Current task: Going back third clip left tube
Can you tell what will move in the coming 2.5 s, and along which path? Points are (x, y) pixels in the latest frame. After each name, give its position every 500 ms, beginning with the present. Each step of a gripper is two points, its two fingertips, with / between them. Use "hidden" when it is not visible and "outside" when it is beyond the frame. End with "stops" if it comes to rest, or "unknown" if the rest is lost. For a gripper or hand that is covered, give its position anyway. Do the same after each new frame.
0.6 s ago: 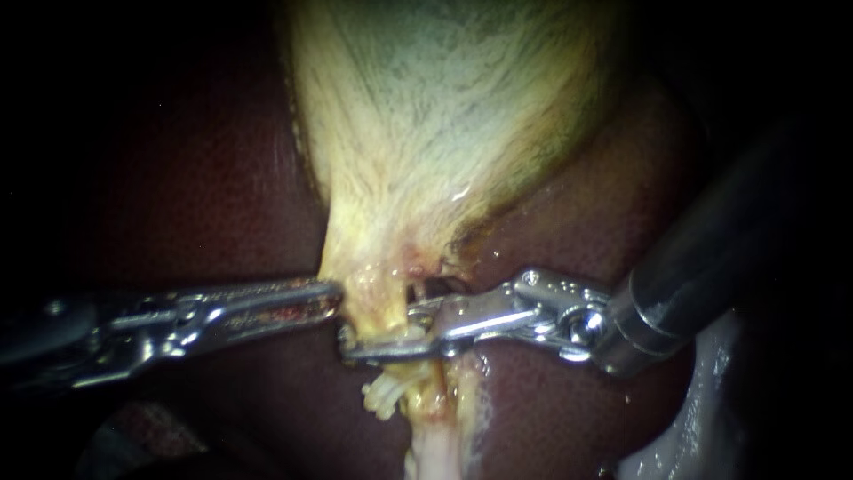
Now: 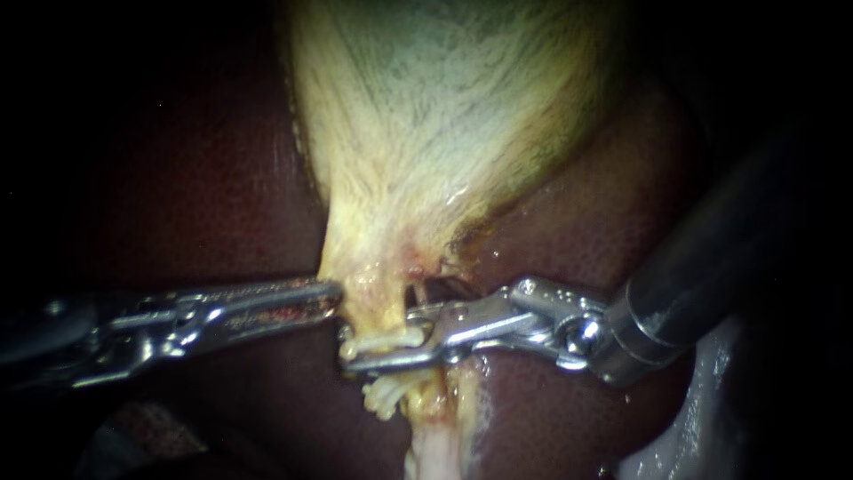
white surgical clip: (381, 343) (381, 341) (381, 340) (381, 339) (387, 335) (407, 332)
yellowish tube (cystic duct): (381, 325) (381, 325) (380, 325) (381, 325) (388, 322) (407, 322)
left gripper: (341, 288)/(339, 308) (339, 289)/(337, 309) (337, 291)/(335, 309) (338, 289)/(335, 307) (345, 282)/(342, 302) (378, 282)/(374, 303)
right gripper: (343, 339)/(345, 365) (363, 325)/(369, 374) (384, 311)/(393, 383) (456, 275)/(464, 355) (499, 259)/(506, 343) (509, 259)/(517, 344)

